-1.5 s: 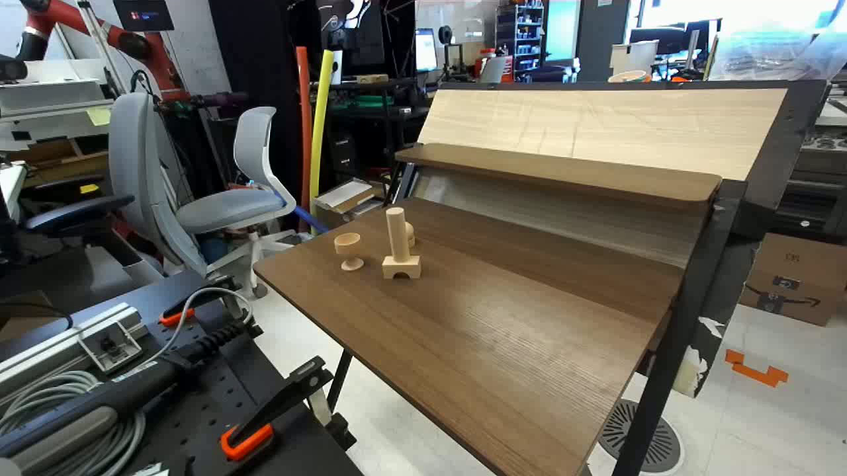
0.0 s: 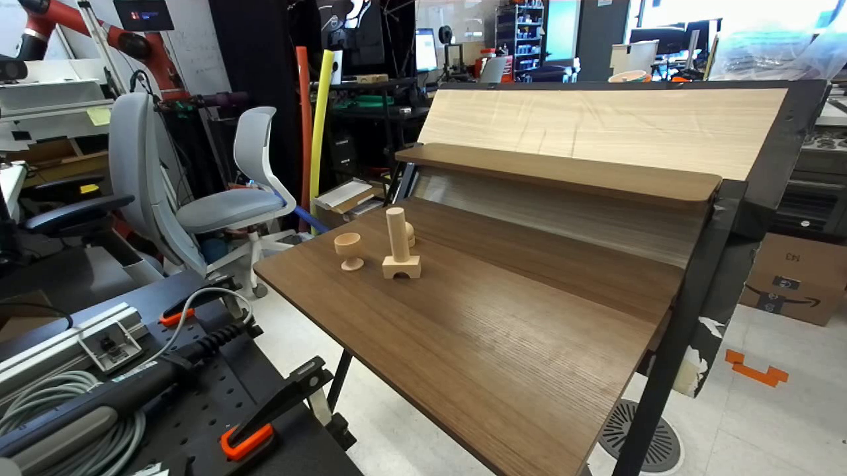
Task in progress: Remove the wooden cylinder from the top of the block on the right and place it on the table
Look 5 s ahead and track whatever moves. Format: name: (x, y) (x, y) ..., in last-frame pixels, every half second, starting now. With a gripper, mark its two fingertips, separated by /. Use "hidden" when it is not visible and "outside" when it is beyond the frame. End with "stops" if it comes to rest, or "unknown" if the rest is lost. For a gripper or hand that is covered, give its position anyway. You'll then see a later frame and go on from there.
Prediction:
wooden cylinder: (398, 234) (398, 234) (398, 234) (398, 234) (398, 234) (398, 234) (398, 234) (398, 234) (397, 231) (386, 217) (374, 207)
gripper: outside outside/(247, 2) (370, 130)/(327, 112) (400, 180)/(361, 161) (404, 204)/(365, 186) (417, 219)/(376, 204) (417, 228)/(376, 214) (410, 230)/(380, 220) (403, 226)/(389, 221) (394, 212)/(380, 208) (378, 203)/(365, 200)

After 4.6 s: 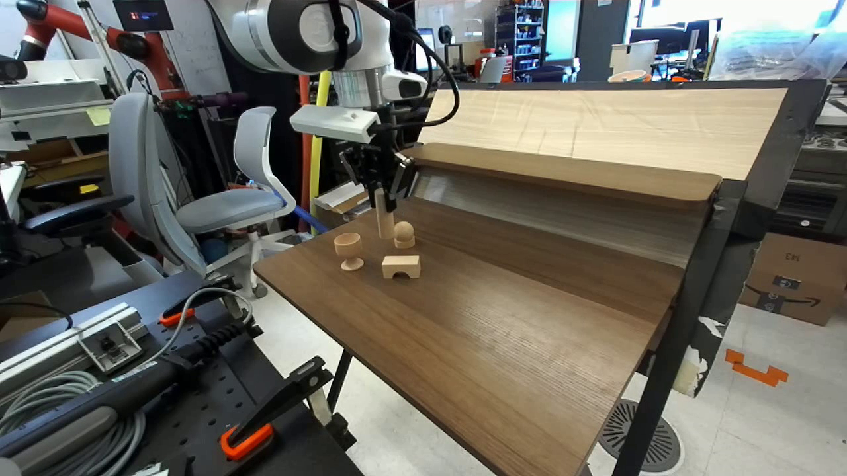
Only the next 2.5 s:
wooden cylinder: (384, 214) (372, 207) (375, 216) (376, 226) stops
gripper: (391, 209)/(377, 205) (377, 203)/(364, 200) (380, 212)/(367, 209) (382, 222)/(369, 219) (394, 222)/(361, 216) (403, 215)/(363, 209)

